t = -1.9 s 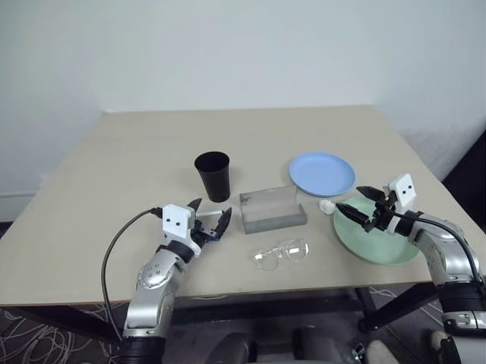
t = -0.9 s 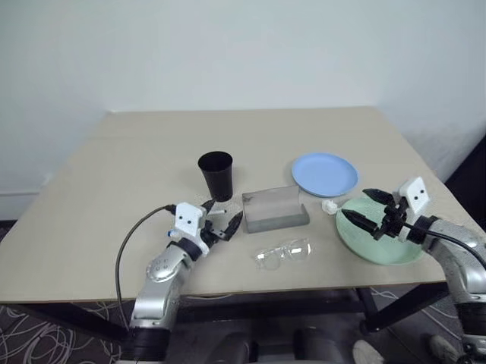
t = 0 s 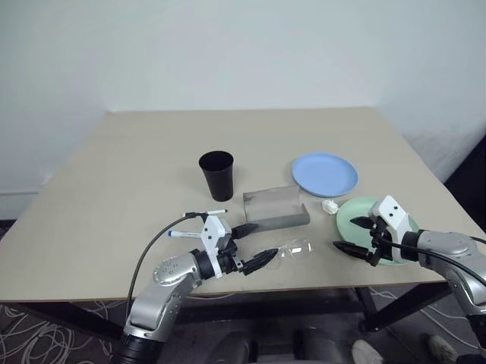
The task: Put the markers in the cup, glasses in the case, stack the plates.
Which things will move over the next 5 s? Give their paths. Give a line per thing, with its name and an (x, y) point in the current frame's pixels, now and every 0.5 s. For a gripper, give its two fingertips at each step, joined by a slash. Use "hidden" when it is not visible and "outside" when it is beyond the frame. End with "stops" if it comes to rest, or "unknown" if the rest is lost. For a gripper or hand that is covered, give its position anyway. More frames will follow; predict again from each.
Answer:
green plate: (380, 231) (380, 231) (377, 228) (387, 214) (370, 200) (345, 185) (320, 170) (314, 170) stops
crumpled white paper: (330, 206) (330, 206) (327, 206) (324, 205) (323, 205) (323, 205) (322, 205) (321, 205) (322, 205) (320, 193) (321, 171)
blue-capped marker: (194, 234) (194, 234) (193, 235) (190, 236) (189, 237) stops
left gripper: (259, 225)/(279, 249) (262, 221)/(281, 245) (261, 221)/(282, 243) (260, 221)/(281, 243) (258, 219)/(279, 241) (255, 217)/(277, 238) (253, 215)/(274, 236) (253, 213)/(274, 234) (256, 207)/(277, 229) (254, 209)/(276, 231) (252, 212)/(274, 234)
right gripper: (349, 220)/(333, 243) (352, 232)/(331, 250) (343, 232)/(337, 238) (352, 216)/(349, 221) (342, 199)/(336, 206) (328, 182)/(317, 192) (313, 165)/(298, 178) (322, 178)/(307, 197) (324, 194)/(309, 211) (323, 188)/(313, 197) (326, 165)/(317, 171)

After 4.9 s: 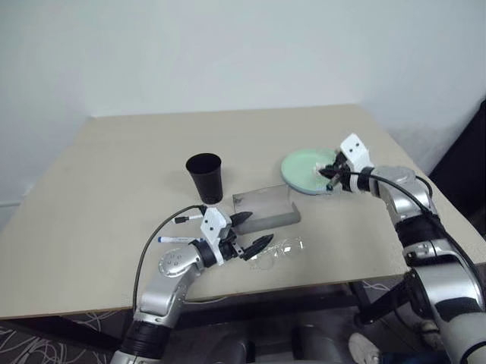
clear glasses: (276, 253) (276, 253) (275, 253) (276, 253) (274, 253) (276, 253) (278, 253) (279, 254) (282, 249) (276, 223) (269, 205)
left gripper: (253, 212)/(274, 234) (251, 212)/(272, 233) (263, 220)/(274, 247) (272, 236)/(271, 266) (278, 232)/(277, 260) (280, 245)/(279, 252) (280, 246)/(280, 251) (280, 247)/(280, 250) (282, 243)/(281, 246) (274, 219)/(273, 223) (269, 199)/(268, 202)
right gripper: (325, 167)/(318, 171) (330, 157)/(313, 171) (326, 176)/(309, 193) (320, 191)/(305, 211) (320, 204)/(309, 228) (317, 206)/(306, 230) (317, 206)/(306, 231) (317, 206)/(307, 232) (318, 205)/(307, 231) (333, 182)/(317, 202) (328, 185)/(312, 206)

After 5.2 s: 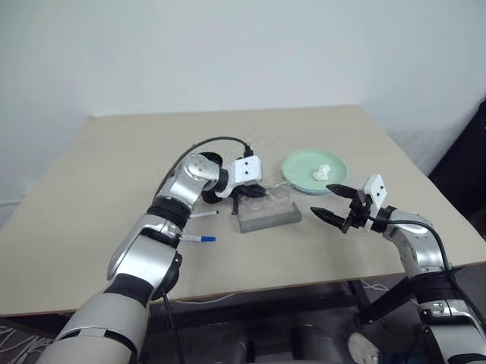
clear glasses: (266, 197) (268, 209) (269, 216) stops
left gripper: (267, 190)/(267, 194) (267, 203)/(267, 208) (265, 201)/(267, 224) (263, 194)/(264, 211) (261, 188)/(261, 199) (261, 184)/(261, 191) (266, 184)/(268, 192) (264, 203)/(266, 211) (267, 201)/(270, 208) (267, 188)/(269, 196) (261, 187)/(263, 195)
right gripper: (326, 187)/(310, 208) (326, 192)/(310, 212) (323, 190)/(307, 212) (321, 191)/(305, 213) (320, 192)/(304, 214) (319, 193)/(303, 215) (318, 195)/(302, 217) (316, 197)/(301, 219) stops

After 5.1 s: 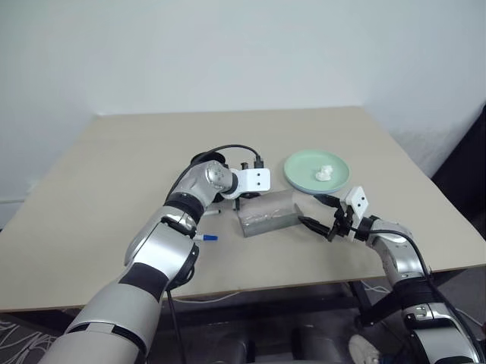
blue-capped marker: (190, 237) (190, 237) (189, 237) (190, 237) (188, 237) (188, 237) (188, 238) (187, 239) (186, 239) (185, 240) (191, 213)
left gripper: (260, 187)/(261, 195) (269, 181)/(271, 189) (271, 169)/(273, 177) (258, 184)/(259, 191) (273, 198)/(275, 206) (270, 209)/(272, 215) (239, 209)/(237, 226) (196, 217)/(190, 246) (194, 225)/(187, 247) (193, 233)/(187, 248) (197, 210)/(196, 216)

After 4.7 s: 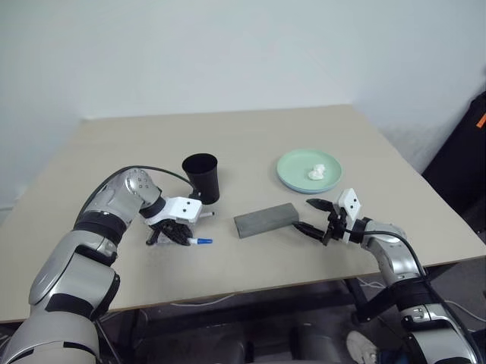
blue-capped marker: (185, 240) (195, 195) (206, 149) (207, 126) (200, 134) (204, 158) (205, 173) (203, 175) (200, 177) stops
left gripper: (191, 238)/(190, 244) (200, 191)/(201, 197) (209, 144)/(212, 150) (209, 120)/(213, 124) (199, 129)/(205, 132) (200, 131)/(212, 137) (200, 130)/(218, 138) (204, 141)/(218, 161) (190, 181)/(195, 209) (182, 203)/(184, 229) (181, 212)/(182, 236)

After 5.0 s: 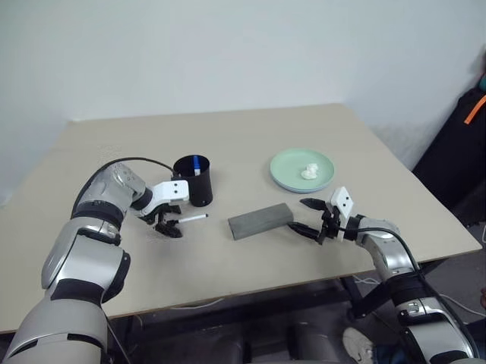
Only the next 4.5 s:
black-capped marker: (185, 219) (187, 224) (211, 199) (211, 128) (196, 110) (195, 141) (195, 171) (194, 184) stops
left gripper: (181, 212)/(182, 236) (184, 220)/(184, 230) (207, 198)/(208, 204) (209, 132)/(213, 137) (193, 110)/(202, 114) (189, 123)/(203, 127) (185, 135)/(204, 141) (187, 153)/(206, 160) (195, 186)/(212, 196) (200, 206)/(214, 217)
right gripper: (299, 200)/(286, 223) (300, 201)/(287, 224) (300, 202)/(287, 224) (302, 204)/(289, 227) (302, 205)/(289, 228) (300, 204)/(287, 227) (298, 203)/(286, 226) (304, 200)/(291, 222) (318, 192)/(304, 213) (326, 187)/(312, 208)

